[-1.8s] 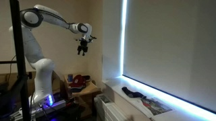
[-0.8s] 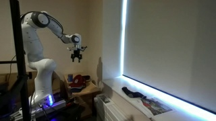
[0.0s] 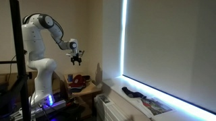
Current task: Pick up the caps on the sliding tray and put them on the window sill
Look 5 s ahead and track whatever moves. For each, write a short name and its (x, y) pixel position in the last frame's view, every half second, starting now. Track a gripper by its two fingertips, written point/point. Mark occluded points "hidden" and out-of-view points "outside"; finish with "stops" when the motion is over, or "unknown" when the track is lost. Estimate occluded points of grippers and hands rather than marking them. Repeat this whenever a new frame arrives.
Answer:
gripper: (80, 65)/(74, 65) (79, 71)/(73, 70) (79, 72)/(73, 72) (78, 77)/(73, 76) (78, 80)/(73, 79) (80, 81)/(74, 81) (80, 82)/(74, 82) (80, 86)/(75, 85) stops

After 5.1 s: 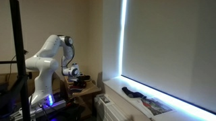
stacked red and blue caps: (79, 84) (79, 84) (79, 84) (81, 80) (83, 76) (85, 74) (91, 70) (98, 70) (104, 71) (111, 73) (116, 76)
gripper: (81, 86)/(77, 85) (80, 86)/(78, 86) (80, 86)/(79, 85) (83, 82)/(82, 82) (83, 76)/(83, 76) (85, 72)/(84, 71) (90, 71)/(90, 70) (99, 70)/(99, 69) (101, 70)/(101, 70) (108, 72)/(108, 71) (114, 76)/(114, 75)

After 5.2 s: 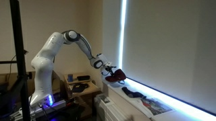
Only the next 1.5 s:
gripper: (114, 76)/(114, 76) (116, 80)/(116, 80) (118, 81)/(117, 80) (117, 75)/(117, 73)

